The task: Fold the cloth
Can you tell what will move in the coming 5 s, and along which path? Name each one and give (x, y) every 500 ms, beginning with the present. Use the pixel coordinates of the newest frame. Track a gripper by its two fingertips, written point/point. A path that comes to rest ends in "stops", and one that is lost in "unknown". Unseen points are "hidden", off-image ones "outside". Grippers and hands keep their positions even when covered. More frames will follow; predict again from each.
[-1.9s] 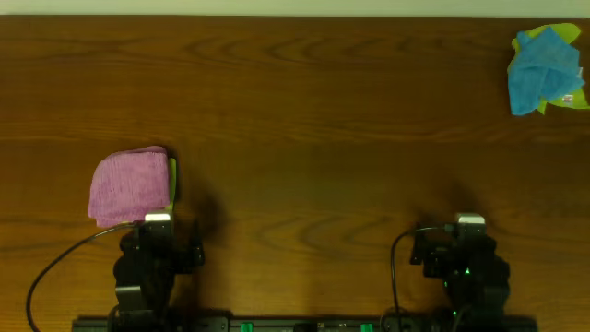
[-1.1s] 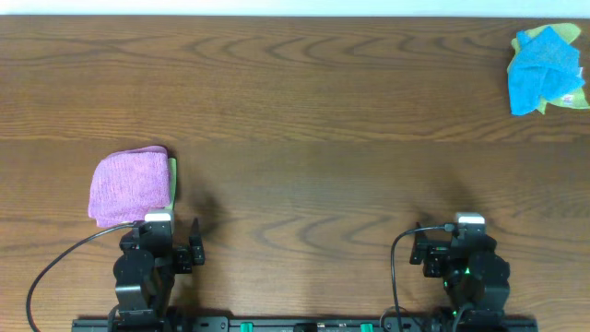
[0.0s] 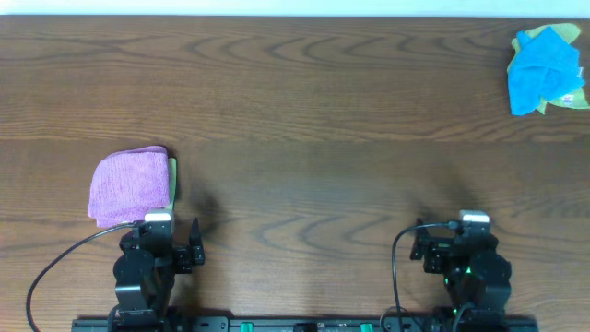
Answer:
robot's right gripper: (420, 219)/(468, 223) (451, 173)/(501, 188) (479, 124)/(528, 144) (528, 87)/(576, 111) (524, 64)/(568, 84) (553, 32)/outside (548, 32)/(588, 54) (532, 48)/(567, 72) (520, 66)/(550, 88) (527, 78)/(537, 86) (526, 91)/(526, 91)

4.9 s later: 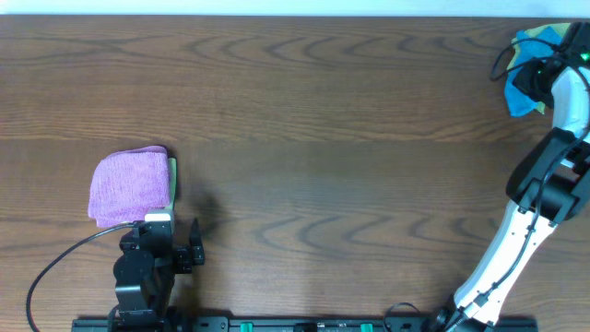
blue cloth: (537, 71) (510, 77) (483, 83) (372, 89) (336, 101) (307, 108) (295, 109) stops
robot's right gripper: (528, 89)/(528, 89) (543, 59)/(543, 59) (464, 60)/(464, 60) (364, 66)/(364, 66) (304, 102)/(304, 102) (262, 107)/(262, 107) (242, 114)/(277, 94) (326, 97)/(366, 91) (363, 106)/(398, 105) (375, 156)/(414, 151) (354, 133)/(390, 132)

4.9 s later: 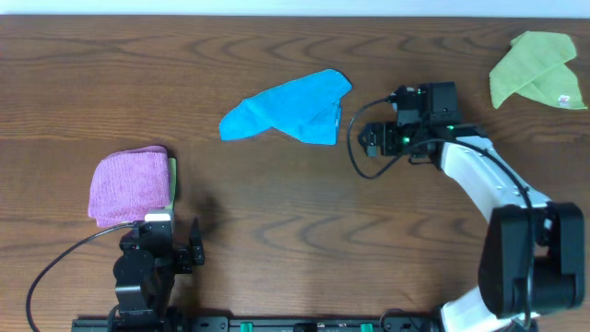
blue cloth: (291, 109) (291, 109) (291, 109) (291, 109) (291, 109) (298, 115) (315, 129) (333, 142) (345, 148) (353, 152) (353, 152)
robot's left gripper: (160, 213)/(203, 216) (160, 213)/(203, 216) (160, 213)/(203, 216) (160, 213)/(203, 216) (160, 213)/(203, 216) (165, 213)/(207, 216) (182, 217)/(215, 213) (196, 222)/(219, 212) (209, 226)/(227, 216) (218, 222)/(232, 212) (228, 192)/(246, 177)
robot's right gripper: (359, 137)/(395, 135) (338, 126)/(367, 131) (336, 112)/(358, 120) (334, 107)/(350, 115) (329, 119)/(333, 122) (339, 126)/(339, 126) (363, 141)/(363, 141) (392, 163)/(392, 163) (402, 159)/(427, 172) (424, 142)/(450, 157) (424, 148)/(448, 160)

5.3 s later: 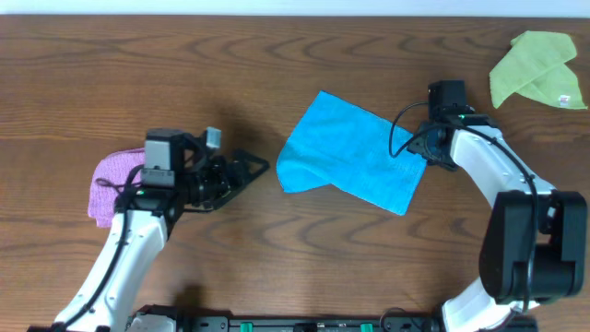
blue cloth: (353, 152) (354, 152) (356, 148) (359, 139) (361, 133) (363, 128) (365, 123) stops
robot's left gripper: (252, 179)/(271, 167) (268, 176)/(287, 170) (268, 182)/(287, 173) (268, 182)/(287, 173) (268, 182)/(287, 173) (268, 182)/(287, 173) (268, 182)/(287, 173) (268, 183)/(286, 169) (282, 195)/(304, 181) (297, 183)/(316, 169) (306, 179)/(325, 165)
robot's right gripper: (421, 146)/(444, 157) (420, 148)/(437, 157) (425, 145)/(427, 146) (424, 112)/(424, 112) (418, 73)/(418, 73) (400, 53)/(400, 53) (382, 54)/(419, 64) (412, 72)/(450, 88) (432, 115)/(465, 135) (415, 134)/(445, 153) (422, 134)/(451, 153)

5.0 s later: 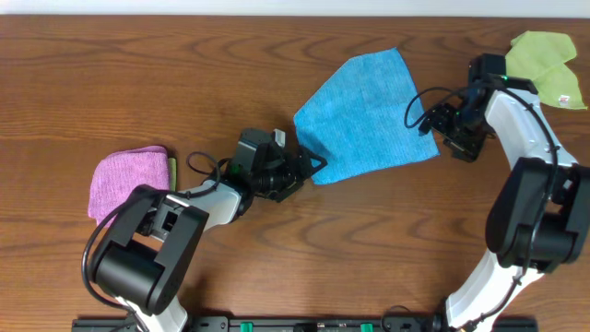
blue cloth: (366, 121) (366, 121) (366, 121) (366, 121) (364, 121) (357, 121) (349, 118) (342, 115) (341, 117) (350, 137) (361, 157)
robot's left gripper: (306, 179)/(325, 164) (321, 176)/(336, 164) (324, 176)/(329, 172) (324, 177)/(326, 176) (324, 176)/(324, 176) (313, 170)/(313, 170) (271, 149)/(271, 148) (275, 128)/(275, 128) (276, 129)/(276, 129) (295, 147)/(295, 146) (301, 172)/(301, 172)
robot's right gripper: (422, 134)/(451, 153) (422, 133)/(451, 153) (416, 149)/(444, 168) (421, 143)/(445, 160) (426, 146)/(435, 153) (408, 153)/(408, 153) (386, 153)/(386, 153) (387, 134)/(387, 134) (393, 132)/(393, 132) (405, 141)/(405, 141) (423, 158)/(423, 158)

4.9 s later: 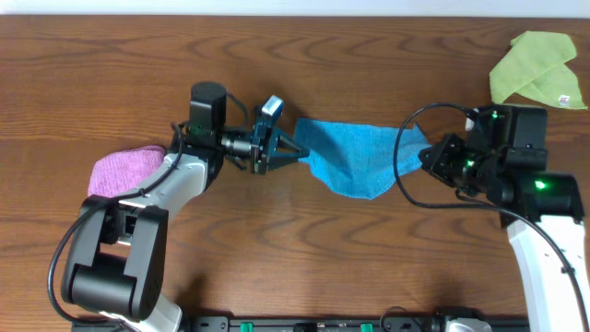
blue cloth: (361, 155) (360, 164) (361, 172) (362, 177) (361, 182) (360, 187) stops
robot's left gripper: (302, 164)/(302, 163) (297, 194)/(297, 194) (304, 210)/(304, 210) (303, 214)/(304, 209) (302, 218)/(304, 203) (283, 250)/(290, 232) (268, 256)/(285, 237) (272, 246)/(290, 233) (271, 246)/(292, 238) (270, 237)/(292, 232) (264, 226)/(287, 214)
robot's right gripper: (422, 155)/(422, 155) (425, 174)/(425, 174) (429, 191)/(429, 191) (425, 199)/(440, 208) (425, 204)/(457, 219) (435, 231)/(467, 246) (416, 226)/(439, 238) (393, 225)/(411, 229) (404, 241)/(431, 234) (395, 230)/(418, 229) (421, 203)/(434, 222)

